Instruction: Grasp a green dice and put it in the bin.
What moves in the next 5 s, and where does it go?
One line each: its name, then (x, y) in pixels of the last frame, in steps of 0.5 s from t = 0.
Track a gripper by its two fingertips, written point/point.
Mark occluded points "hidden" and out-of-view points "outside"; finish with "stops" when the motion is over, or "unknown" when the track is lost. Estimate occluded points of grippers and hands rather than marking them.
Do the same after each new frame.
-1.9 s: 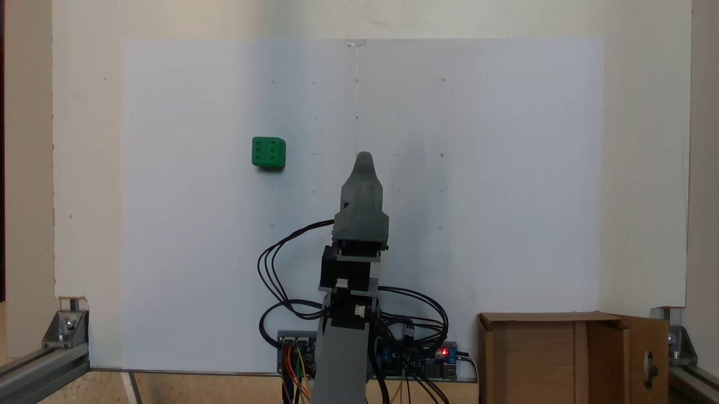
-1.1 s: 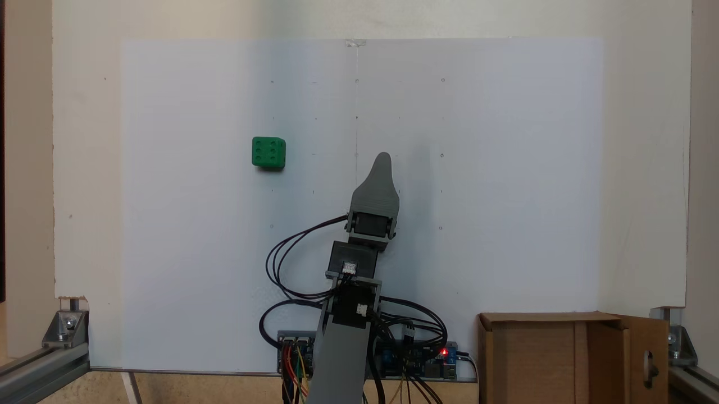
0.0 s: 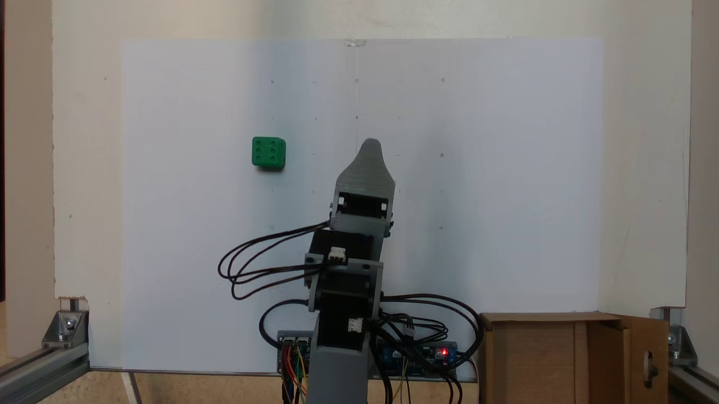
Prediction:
gripper: (366, 143)/(358, 188) (348, 194)/(344, 242) (303, 176)/(302, 224) (258, 144)/(259, 192) (266, 133)/(264, 178) (269, 131)/(267, 176) (270, 127)/(264, 170) (271, 130)/(264, 172) (272, 131)/(265, 170) (273, 141)/(268, 174) (276, 140)/(270, 172)

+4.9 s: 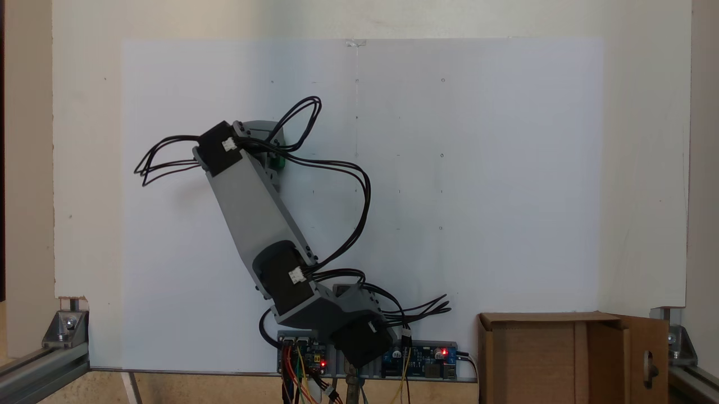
green dice: (268, 154) (268, 154) (270, 156) (381, 203) (492, 251) (580, 308) (570, 381) (543, 366) (564, 376) hidden (564, 376)
gripper: (277, 141)/(271, 174) (276, 148)/(272, 169) (276, 150)/(272, 171) (273, 93)/(265, 118) (449, 103)/(429, 124) (611, 310)/(579, 311) (590, 383)/(561, 379) (575, 364)/(534, 360) (621, 387)/(566, 377) (648, 327)/(581, 319) (514, 115)/(473, 155)

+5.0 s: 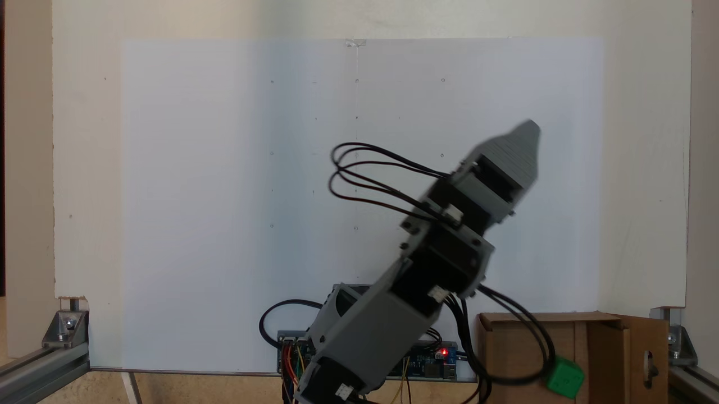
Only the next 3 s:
gripper: (514, 115)/(473, 155) (361, 71)/(353, 123) (355, 93)/(350, 136) (369, 100)/(362, 133) (368, 139)/(361, 166) (366, 157)/(361, 174) (355, 156)/(352, 174)

